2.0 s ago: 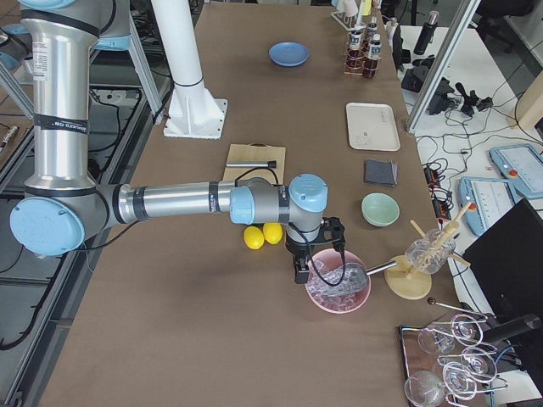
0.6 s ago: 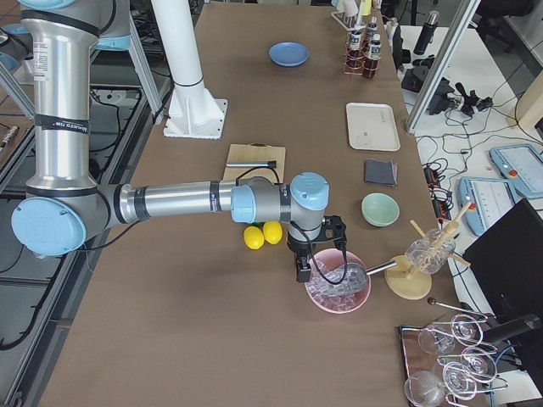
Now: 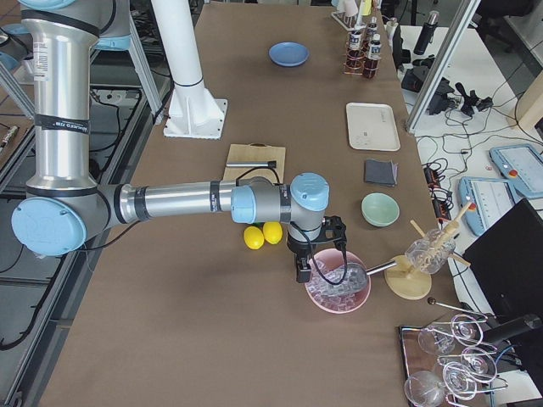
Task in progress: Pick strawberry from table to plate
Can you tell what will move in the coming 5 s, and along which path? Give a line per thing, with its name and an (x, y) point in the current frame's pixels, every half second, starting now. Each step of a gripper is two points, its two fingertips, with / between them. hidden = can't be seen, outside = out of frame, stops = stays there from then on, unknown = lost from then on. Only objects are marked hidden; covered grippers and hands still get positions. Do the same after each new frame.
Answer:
blue plate: (288, 54) (288, 54) (288, 54) (288, 54) (288, 54) (288, 54) (288, 54) (288, 55) (293, 57) (303, 60) (305, 77)
robot's left gripper: outside outside outside (319, 11)/(314, 14) (309, 34)/(304, 38) (302, 43)/(297, 47) (300, 46)/(297, 48) (298, 48)/(296, 49) (296, 49)/(296, 49) (306, 51)/(305, 51) (316, 64)/(316, 64)
robot's right gripper: (296, 251)/(300, 279) (299, 245)/(305, 272) (311, 228)/(318, 254) (316, 206)/(318, 230) (315, 199)/(316, 221) stops

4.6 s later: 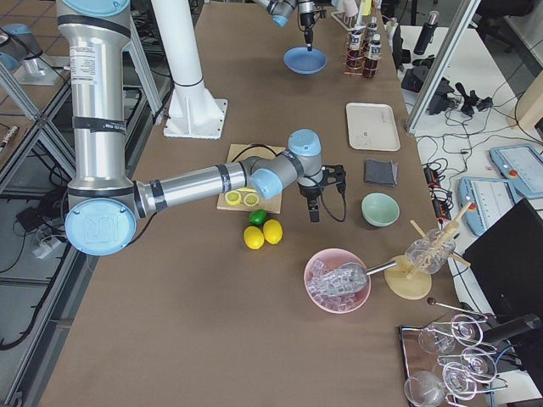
blue plate: (305, 60) (306, 81) (307, 101) (303, 115) stops
red strawberry: hidden hidden hidden hidden hidden (305, 184) (305, 184) (305, 184) (305, 184) (306, 182) (308, 170)
robot's left gripper: (309, 53)/(309, 53) (316, 69)/(316, 69) (311, 95)/(311, 95) (307, 104)/(307, 104) (311, 95)/(309, 97) (322, 56)/(320, 59) (324, 30)/(320, 32) stops
robot's right gripper: (314, 199)/(316, 220) (314, 198)/(316, 220) (314, 197)/(316, 219) (313, 196)/(315, 218) (317, 176)/(317, 197) (314, 166)/(314, 184) (311, 169)/(311, 186) (306, 174)/(305, 188) (305, 177)/(304, 189) (305, 180)/(305, 186) (311, 164)/(311, 170)

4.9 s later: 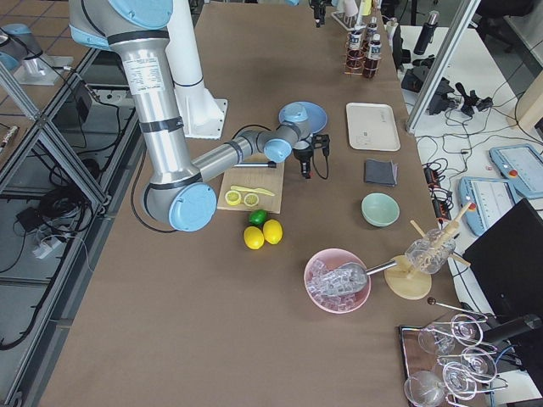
red strawberry: (308, 175) (306, 151) (304, 128) (299, 118) (299, 115) (304, 115) stops
robot's left gripper: (322, 27)/(318, 30) (322, 27)/(318, 30) (324, 15)/(321, 19) outside/(322, 4) outside/(322, 1) outside/(322, 1) outside/(321, 1) outside/(321, 1) outside/(321, 1) outside outside
robot's right gripper: (309, 170)/(309, 176) (316, 139)/(315, 145) (308, 119)/(306, 124) (299, 116)/(297, 121) (298, 114)/(297, 118) (304, 113)/(302, 118) (306, 115)/(304, 120) (306, 117)/(304, 122) (310, 111)/(306, 123) (322, 122)/(319, 136) (333, 154)/(334, 169)

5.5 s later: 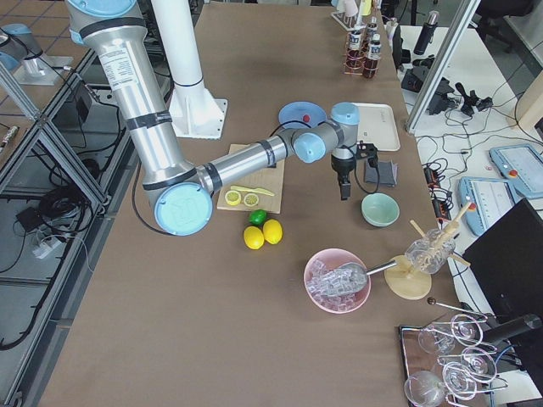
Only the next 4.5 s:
robot's right gripper: (341, 197)/(345, 217) (328, 243)/(335, 269) (311, 268)/(317, 297) (308, 270)/(313, 299) (306, 270)/(310, 299) (305, 266)/(307, 296) (303, 267)/(303, 296) stops

